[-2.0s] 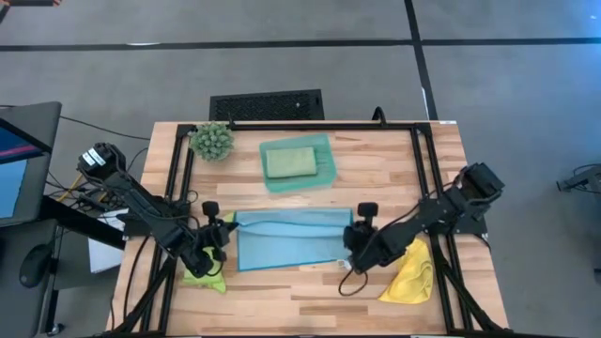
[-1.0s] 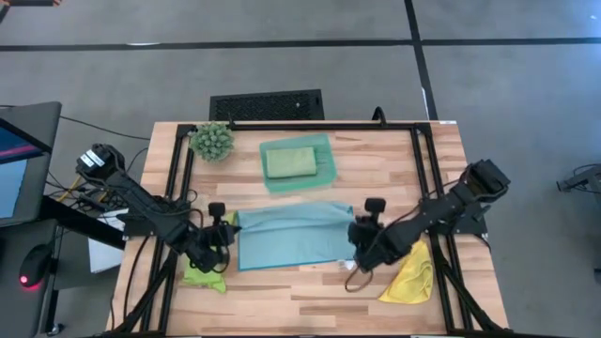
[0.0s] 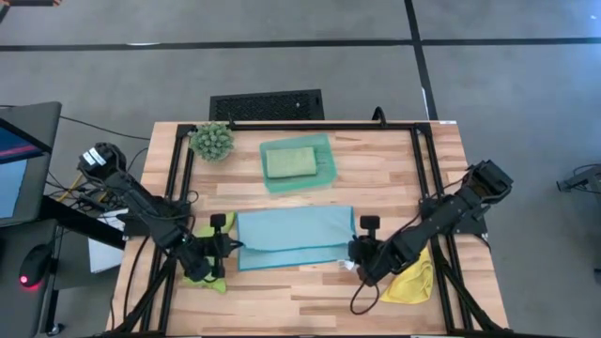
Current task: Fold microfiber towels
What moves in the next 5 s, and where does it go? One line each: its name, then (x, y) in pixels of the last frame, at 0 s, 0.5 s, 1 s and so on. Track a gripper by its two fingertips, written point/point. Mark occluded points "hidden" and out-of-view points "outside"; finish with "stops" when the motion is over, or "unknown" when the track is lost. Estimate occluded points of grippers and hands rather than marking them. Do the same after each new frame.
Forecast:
robot's left gripper: (242, 245)/(242, 245) (237, 249)/(237, 249) (238, 255)/(238, 255) (242, 256)/(242, 256) (241, 258)/(241, 259) (242, 254)/(241, 263) (244, 250)/(244, 259) (255, 247)/(255, 255) (247, 277)/(245, 285) (253, 224)/(254, 229) (249, 229)/(250, 230)
robot's right gripper: (353, 243)/(353, 243) (358, 241)/(358, 241) (357, 257)/(356, 256) (358, 251)/(358, 251) (360, 257)/(360, 256) (359, 261)/(359, 259) (360, 266)/(359, 261) (355, 253)/(355, 245) (348, 246)/(349, 241) (341, 219)/(342, 217) (352, 210)/(352, 209)

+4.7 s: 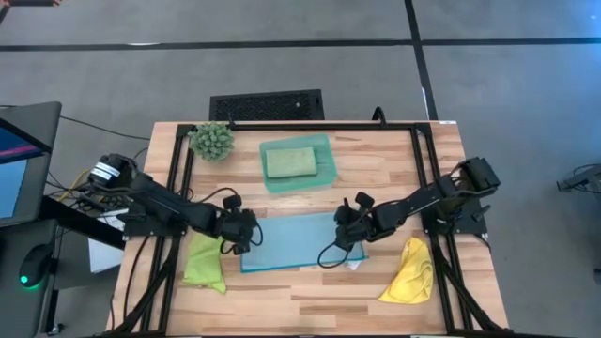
light blue microfiber towel: (301, 241) (304, 247) (305, 252) (301, 252) (298, 252) (296, 252) (298, 254) (306, 265) stops
robot's left gripper: (250, 224)/(250, 224) (254, 248)/(254, 249) (258, 237)/(258, 238) (271, 269)/(271, 270) (279, 242)/(280, 243) (279, 258)/(280, 259) (282, 274)/(282, 275) (299, 289)/(299, 290) (301, 307)/(301, 308) (301, 310)/(301, 311) (302, 312)/(302, 313)
robot's right gripper: (341, 217)/(342, 217) (356, 206)/(356, 206) (339, 205)/(339, 205) (311, 197)/(311, 197) (312, 216)/(312, 216) (285, 217)/(285, 216) (296, 256)/(296, 255) (314, 281)/(314, 280) (327, 327)/(325, 320) (329, 335)/(324, 324) (324, 322)/(323, 319)

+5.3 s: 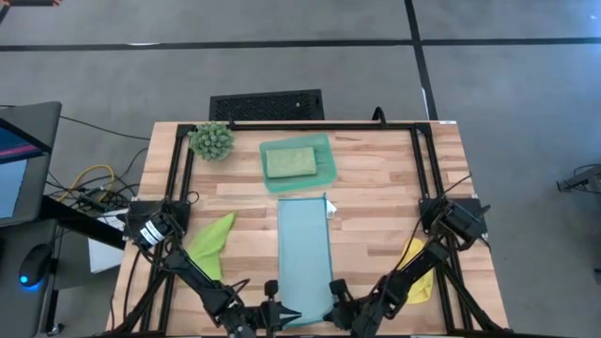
light blue microfiber towel: (305, 263) (306, 262) (305, 255) (305, 251) (306, 251) (307, 251) (310, 254) (316, 260) stops
robot's left gripper: (302, 314)/(302, 315) (300, 298)/(300, 299) (290, 275)/(290, 276) (291, 265)/(291, 266) (287, 258)/(287, 259) (283, 264)/(283, 265) (283, 266)/(283, 267) (283, 267)/(283, 268) (288, 267)/(288, 267) (286, 271)/(287, 272) (284, 266)/(284, 267)
robot's right gripper: (325, 321)/(324, 319) (325, 318)/(325, 317) (318, 272)/(318, 271) (316, 265)/(316, 260) (319, 272)/(319, 261) (319, 266)/(319, 266) (322, 270)/(322, 269) (326, 278)/(326, 276) (333, 279)/(332, 269) (311, 286)/(310, 275) (301, 281)/(300, 274)

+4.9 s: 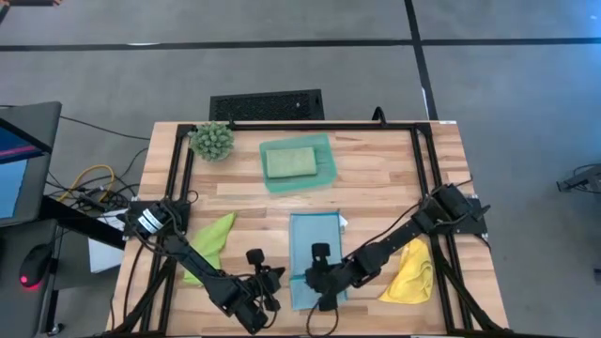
robot's left gripper: (284, 267)/(285, 268) (285, 265)/(285, 266) (285, 265)/(285, 266) (285, 265)/(285, 266) (288, 273)/(288, 274) (292, 275)/(296, 289) (300, 275)/(304, 290) (300, 273)/(305, 287) (300, 275)/(305, 289) (303, 277)/(305, 285) (303, 292)/(303, 292)
robot's right gripper: (304, 280)/(304, 273) (297, 289)/(295, 277) (295, 282)/(294, 277) (298, 282)/(298, 282) (301, 280)/(301, 279) (302, 275)/(302, 274) (302, 276)/(302, 276) (303, 276)/(303, 275) (302, 279)/(302, 278) (302, 281)/(302, 277) (333, 285)/(331, 270)

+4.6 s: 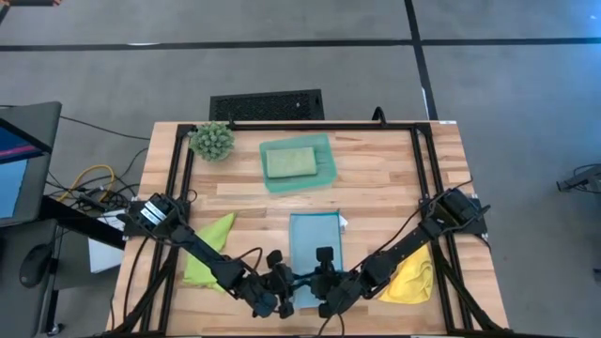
robot's left gripper: (303, 279)/(305, 283) (303, 293)/(303, 293) (303, 294)/(303, 294) (302, 295)/(302, 295) (304, 317)/(304, 318) (303, 297)/(303, 297) (294, 246)/(294, 246) (295, 231)/(295, 232) (294, 227)/(294, 227) (294, 226)/(294, 226) (291, 219)/(296, 228)
robot's right gripper: (303, 281)/(303, 276) (336, 290)/(333, 273) (332, 277)/(331, 263) (334, 276)/(333, 273) (344, 298)/(344, 297) (342, 297)/(342, 297) (336, 248)/(336, 247) (335, 236)/(335, 236) (332, 230)/(333, 229) (333, 228)/(334, 226) (336, 227)/(337, 223)

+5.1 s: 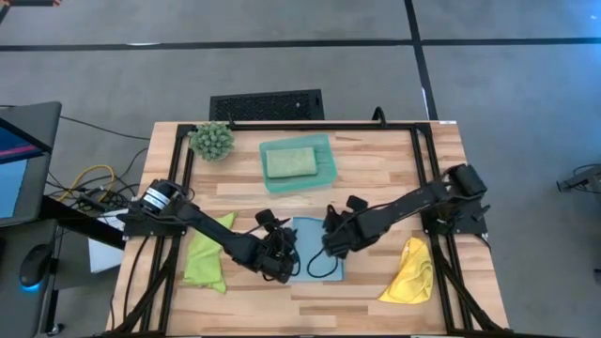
robot's left gripper: (290, 219)/(296, 229) (291, 221)/(296, 230) (280, 213)/(284, 219) (291, 222)/(292, 224) (293, 227)/(293, 227) (290, 232)/(290, 232) (286, 216)/(287, 217) (285, 213)/(292, 224) (276, 218)/(283, 229) (276, 216)/(282, 225) (275, 208)/(283, 217)
robot's right gripper: (338, 225)/(341, 219) (330, 236)/(332, 229) (334, 240)/(334, 237) (318, 270)/(318, 269) (318, 284)/(317, 283) (324, 278)/(323, 277) (324, 280)/(324, 279) (336, 295)/(336, 294) (327, 219)/(330, 214) (319, 213)/(325, 204) (322, 213)/(323, 213)

